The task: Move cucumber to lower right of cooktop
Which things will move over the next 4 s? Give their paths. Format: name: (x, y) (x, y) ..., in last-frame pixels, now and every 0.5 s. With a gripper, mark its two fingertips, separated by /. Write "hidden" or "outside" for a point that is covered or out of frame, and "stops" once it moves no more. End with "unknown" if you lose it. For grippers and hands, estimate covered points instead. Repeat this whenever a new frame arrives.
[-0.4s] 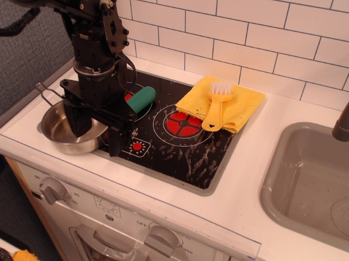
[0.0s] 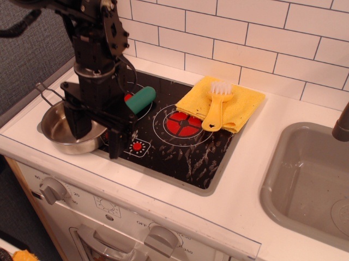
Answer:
green toy cucumber: (138, 102) (138, 102) (138, 102) (142, 107) (150, 115) (158, 124) (169, 139) (180, 154) (187, 163)
black robot gripper: (80, 137)/(115, 157) (95, 123)/(128, 140) (110, 109)/(141, 124) (123, 107)/(151, 120) (135, 113)/(158, 125) (146, 120)/(167, 132) (152, 131)/(179, 147) (158, 143)/(191, 162) (161, 150)/(198, 171)

